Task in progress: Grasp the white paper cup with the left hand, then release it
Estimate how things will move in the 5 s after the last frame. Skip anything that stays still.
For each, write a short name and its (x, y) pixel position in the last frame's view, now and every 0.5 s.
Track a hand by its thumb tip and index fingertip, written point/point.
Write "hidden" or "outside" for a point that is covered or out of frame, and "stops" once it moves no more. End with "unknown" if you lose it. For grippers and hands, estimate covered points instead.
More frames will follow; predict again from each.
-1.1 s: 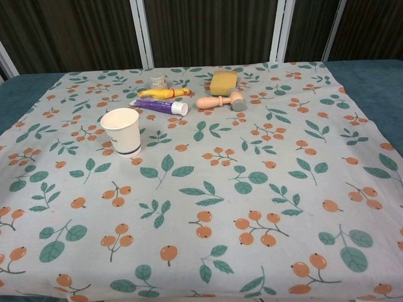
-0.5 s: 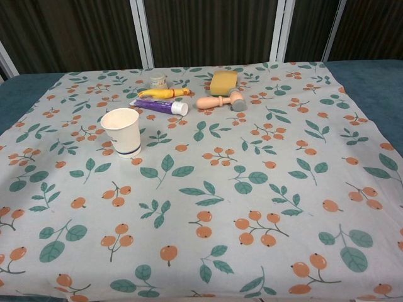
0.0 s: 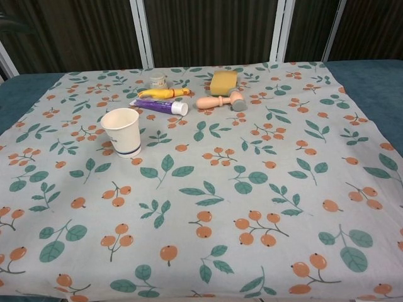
white paper cup with blue stripe: (123, 132) (123, 132) (123, 132) (123, 132) (123, 133) (133, 123) (138, 121) (127, 136) (122, 142) stops
five-fingered robot hand: (0, 85)/(34, 30) (115, 138)/(156, 86) (130, 144)/(167, 104) (113, 147)/(150, 115) (118, 144)/(146, 122) (129, 130)/(146, 114) (135, 125)/(146, 108) (125, 135)/(135, 108) (116, 137)/(133, 92) (119, 151)/(152, 110) (127, 154)/(158, 126)

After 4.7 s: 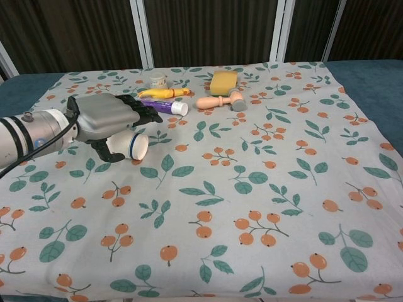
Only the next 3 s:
white paper cup with blue stripe: (122, 142) (123, 138) (128, 131) (128, 116) (119, 121) (119, 132) (120, 136)
five-fingered robot hand: (123, 157)/(161, 121) (129, 153)/(157, 129) (139, 144)/(158, 128) (137, 115)/(147, 95) (124, 114)/(129, 93) (120, 112)/(118, 78) (65, 119)/(73, 64)

